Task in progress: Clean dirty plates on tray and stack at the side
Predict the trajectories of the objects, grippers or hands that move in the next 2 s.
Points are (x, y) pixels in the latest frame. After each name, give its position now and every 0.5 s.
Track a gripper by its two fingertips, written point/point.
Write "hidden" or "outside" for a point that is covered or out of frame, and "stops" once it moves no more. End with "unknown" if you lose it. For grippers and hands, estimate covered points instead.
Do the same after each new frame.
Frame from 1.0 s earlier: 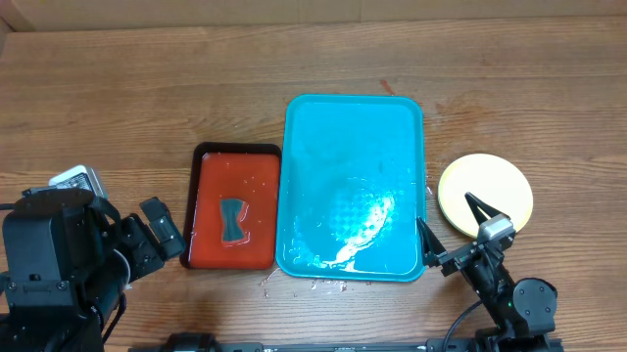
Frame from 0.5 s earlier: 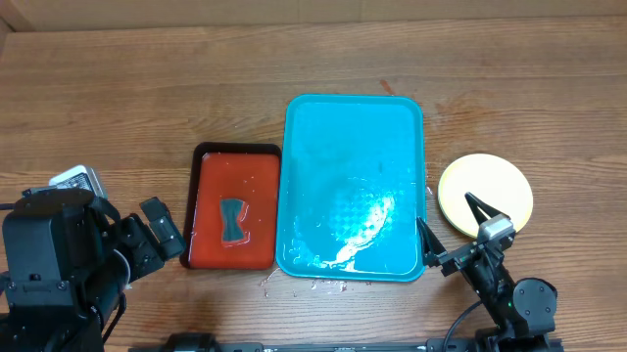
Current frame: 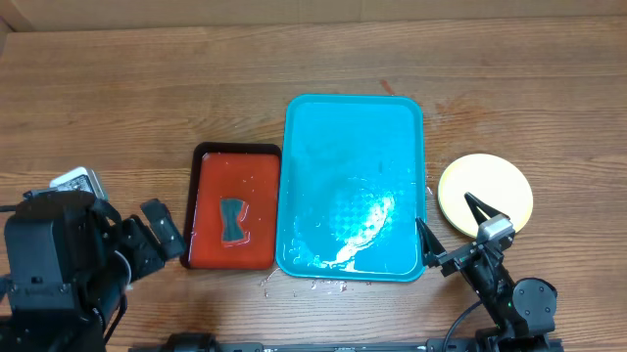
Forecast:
robot's left gripper: (101, 241)/(166, 208) (139, 185)/(205, 186) (172, 205)/(228, 208) (180, 205)/(233, 208) (181, 205)/(233, 208)

